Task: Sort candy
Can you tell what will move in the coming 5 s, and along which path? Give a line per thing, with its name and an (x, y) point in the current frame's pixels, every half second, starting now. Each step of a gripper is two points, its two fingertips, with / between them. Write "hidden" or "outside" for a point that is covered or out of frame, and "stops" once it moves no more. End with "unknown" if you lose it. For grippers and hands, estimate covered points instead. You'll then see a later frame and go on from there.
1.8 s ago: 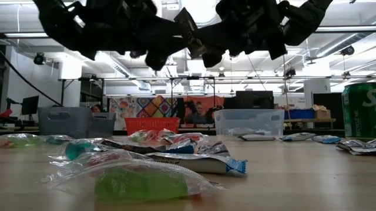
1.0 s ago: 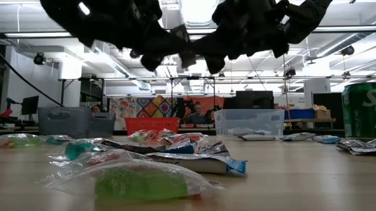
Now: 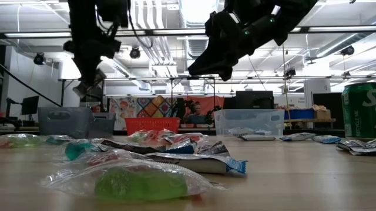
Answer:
dark brown wrapped candy bar: (89, 83) (89, 97) hidden hidden hidden hidden hidden hidden hidden hidden hidden
clear bag of green and orange gummies: (19, 140) (19, 140) (19, 140) (19, 140) (19, 140) (19, 140) (21, 141) (36, 133) (82, 105) (126, 90) (147, 86)
robot's left gripper: (89, 85)/(89, 85) (84, 97)/(84, 97) (84, 99)/(87, 102) (100, 91)/(103, 90) (69, 85)/(73, 84) (23, 109)/(30, 112) (12, 137)/(18, 142) (15, 140)/(16, 140) (89, 95)/(89, 95) (137, 81)/(137, 81) (148, 87)/(148, 87)
robot's right gripper: (191, 70)/(192, 72) (195, 76)/(196, 78) (199, 81)/(200, 84) (202, 85)/(203, 87) (202, 85)/(203, 88) (202, 85)/(203, 88) (204, 87)/(205, 90) (204, 87)/(206, 90) (206, 89)/(207, 92) (208, 91)/(209, 94) (209, 92)/(210, 94)

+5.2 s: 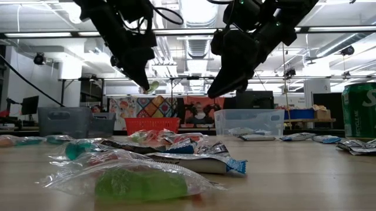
clear bag of green and orange gummies: (149, 87) (151, 96) (151, 98) (151, 101) (149, 108) hidden hidden hidden hidden hidden hidden
brown and silver wrapped candy bar: (358, 147) (358, 147) (358, 147) (358, 147) (358, 147) (358, 147) (358, 147) (358, 147) (348, 146) (307, 129) (219, 64)
robot's left gripper: (148, 88)/(148, 88) (150, 96)/(150, 96) (146, 100)/(147, 100) (145, 100)/(148, 100) (145, 100)/(150, 100) (151, 100)/(155, 96) (156, 88)/(158, 84) (136, 73)/(136, 68) (134, 63)/(133, 57) (139, 60)/(136, 53) (151, 18)/(143, 4)
robot's right gripper: (210, 93)/(211, 95) (211, 92)/(211, 95) (210, 91)/(211, 94) (208, 90)/(209, 93) (212, 92)/(213, 95) (285, 113)/(287, 114) (360, 103)/(367, 104) (338, 118)/(359, 119) (335, 155)/(358, 153) (310, 140)/(311, 140) (190, 47)/(191, 48)

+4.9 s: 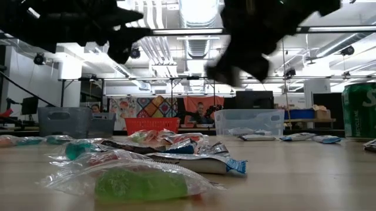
brown and silver wrapped candy bar: (223, 74) (204, 23) (208, 5) (204, 1) (199, 2) (199, 5) (163, 29) (94, 77) (91, 93) (98, 96) (105, 100)
robot's left gripper: (149, 27)/(142, 15) (175, 3)/outside (208, 14)/outside outside outside (212, 9)/(212, 8) (172, 46)/(172, 46) (88, 90)/(88, 90) (77, 101)/(77, 101) (75, 98)/(81, 99) (117, 89)/(118, 90)
robot's right gripper: (208, 70)/(209, 71) (192, 5)/(191, 7) outside outside outside outside (194, 5)/(190, 19) (198, 23)/(195, 34) (200, 30)/(198, 41) (200, 28)/(199, 40) (206, 41)/(204, 53)

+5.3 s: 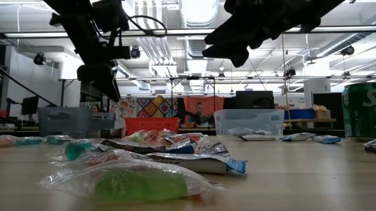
brown and silver wrapped candy bar: (109, 102) (112, 128) (112, 133) (112, 134) (112, 134) (117, 120) (103, 93) (86, 96) hidden hidden hidden
red plastic basket: (152, 127) (152, 127) (152, 127) (152, 127) (152, 127) (157, 125) (162, 127) stops
robot's left gripper: (119, 98)/(118, 101) (118, 111)/(118, 113) (116, 123)/(115, 126) (116, 128)/(116, 131) (116, 132)/(115, 133) (119, 122)/(119, 122) (101, 90)/(101, 90) (89, 92)/(91, 94) (138, 86)/(138, 84) (137, 125)/(137, 126) (133, 124)/(133, 124)
robot's right gripper: (207, 43)/(205, 54) (211, 51)/(209, 61) stops

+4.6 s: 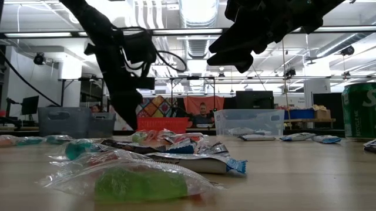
clear bag of green and red gummies: (143, 137) (143, 137) (143, 137) (143, 137) (143, 137) (143, 137) (143, 137) (142, 137) (142, 132) (142, 101) (142, 71)
robot's left gripper: (136, 128)/(136, 128) (132, 122)/(132, 122) (137, 96)/(137, 96) (127, 104)/(127, 104) (124, 106)/(124, 106) (135, 102)/(136, 102) (141, 111)/(145, 111) (139, 138)/(144, 141) (139, 140)/(139, 140) (130, 96)/(130, 96) (108, 72)/(108, 72)
robot's right gripper: (211, 51)/(209, 61) (212, 51)/(210, 62) (233, 78)/(234, 90) (287, 104)/(293, 112) (327, 111)/(333, 113) (327, 111)/(333, 113) (324, 111)/(329, 114) (322, 111)/(328, 114) (319, 111)/(324, 114) (318, 111)/(323, 114) (314, 110)/(318, 113)

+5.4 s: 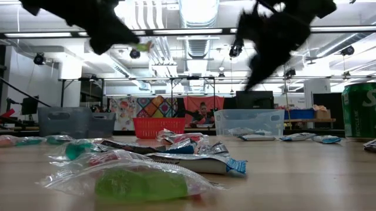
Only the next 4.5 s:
clear bag of green and red gummies: (142, 46) (152, 69) (160, 88) hidden hidden hidden hidden hidden hidden hidden
white and blue wrapped candy bar: (327, 139) (327, 139) (327, 139) (327, 139) (327, 139) (326, 139) (322, 139) (319, 140) stops
robot's left gripper: (140, 40)/(140, 40) (172, 39)/(172, 39) (155, 94)/(155, 94) (154, 114)/(155, 114) (159, 105)/(162, 104) (170, 96)/(172, 95) (170, 95)/(173, 94) (172, 94)/(175, 93) (175, 91)/(177, 90) (182, 84)/(184, 83)
robot's right gripper: (242, 84)/(239, 88) (192, 25)/(192, 28) (203, 58)/(204, 57) (209, 72)/(212, 71) (248, 100)/(252, 105) (313, 129)/(323, 125) (325, 146)/(331, 139) (313, 126)/(316, 123) (314, 126)/(312, 122) (318, 149)/(317, 145)

